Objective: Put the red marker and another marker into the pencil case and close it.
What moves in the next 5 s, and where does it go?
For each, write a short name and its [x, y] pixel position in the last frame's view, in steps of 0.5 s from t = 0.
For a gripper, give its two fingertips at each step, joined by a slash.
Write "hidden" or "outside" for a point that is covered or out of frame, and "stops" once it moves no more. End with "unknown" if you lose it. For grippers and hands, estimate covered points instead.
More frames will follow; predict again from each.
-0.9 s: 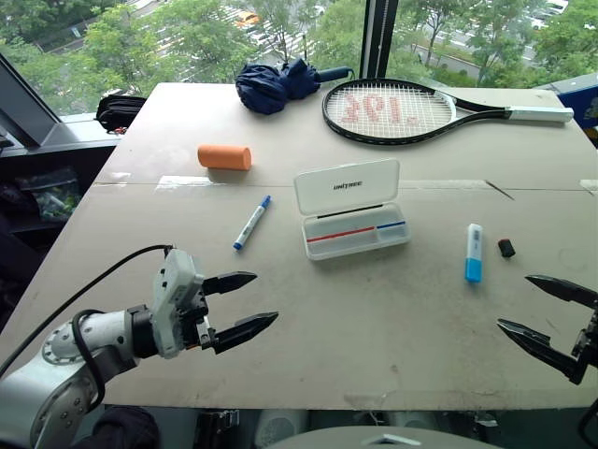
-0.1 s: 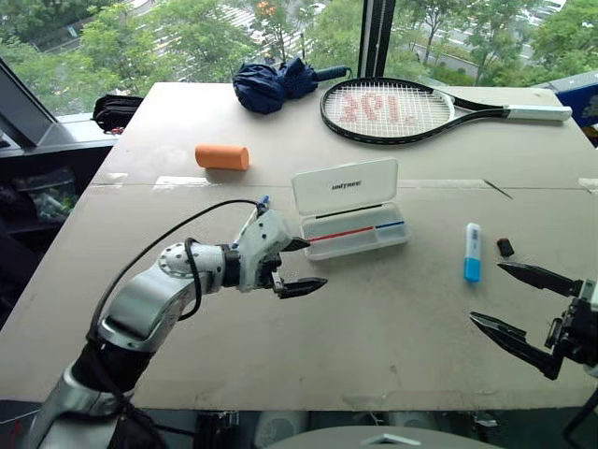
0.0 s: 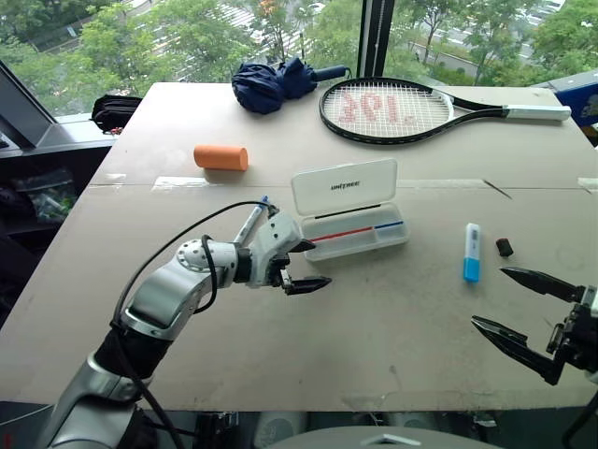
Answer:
translucent white pencil case: [351, 210] [349, 207] [364, 226] [372, 232] [368, 230] [373, 231] [376, 231] [379, 231] [372, 231] [366, 230] [366, 230]
white marker with dark blue cap: [251, 223] [251, 223] [251, 223] [251, 223] [251, 223] [255, 223] [285, 234] [315, 245] [354, 236] stops
light blue and white highlighter: [474, 254] [474, 254] [474, 254] [477, 255] [474, 254] [477, 255] [480, 256] [483, 257] [477, 254] [470, 251] [459, 245]
small black eraser: [505, 248] [505, 248] [505, 248] [511, 251] [505, 248] [511, 251] [514, 252] [516, 253] [510, 250] [502, 246] hidden
left gripper: [317, 246]/[332, 280] [332, 250]/[337, 261] [333, 263]/[335, 268] [339, 265]/[342, 271] [360, 258]/[361, 297] [257, 206]/[286, 223] [286, 222]/[304, 235] [316, 238]/[322, 248] [356, 232]/[359, 242] [353, 222]/[355, 250] [327, 243]/[331, 279]
right gripper: [500, 268]/[471, 317] [507, 292]/[476, 341] [502, 301]/[469, 352] [505, 309]/[471, 358] [504, 303]/[471, 354] [488, 283]/[458, 335] [489, 283]/[459, 334] [491, 284]/[460, 332] [521, 292]/[485, 339] [529, 268]/[485, 299] [499, 250]/[461, 269]

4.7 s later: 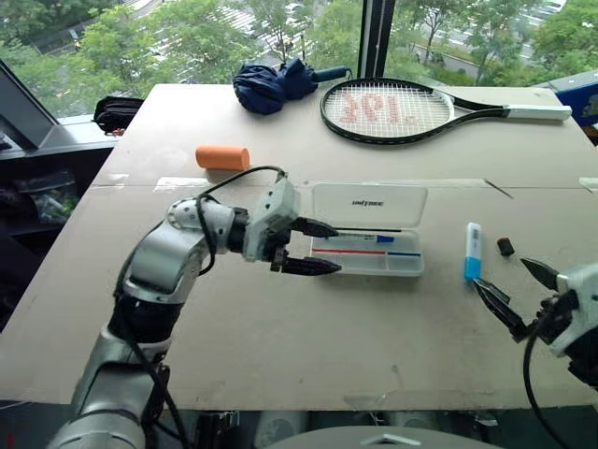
light blue and white highlighter: [473, 253] [450, 240] [428, 228] [383, 233] [365, 248] [351, 261] [351, 261] [351, 261] [351, 260] stops
small black eraser: [505, 247] hidden hidden hidden hidden hidden [503, 244] [508, 249] [448, 256] [398, 260] [394, 257]
left gripper: [339, 234]/[342, 268] [319, 249]/[323, 286] [298, 263]/[305, 305] [275, 274]/[283, 317] [253, 287]/[261, 330] [244, 296]/[252, 341] [285, 294]/[289, 344] [294, 293]/[298, 343] [296, 286]/[302, 335] [296, 279]/[305, 327] [292, 275]/[306, 321]
right gripper: [520, 258]/[473, 279] [484, 244]/[453, 263] [449, 229]/[432, 248] [398, 226]/[391, 249] [376, 235]/[372, 265] [386, 240]/[380, 274] [499, 233]/[475, 253] [501, 245]/[496, 249] [442, 247]/[438, 262] [400, 229]/[397, 249] [409, 159]/[408, 164]

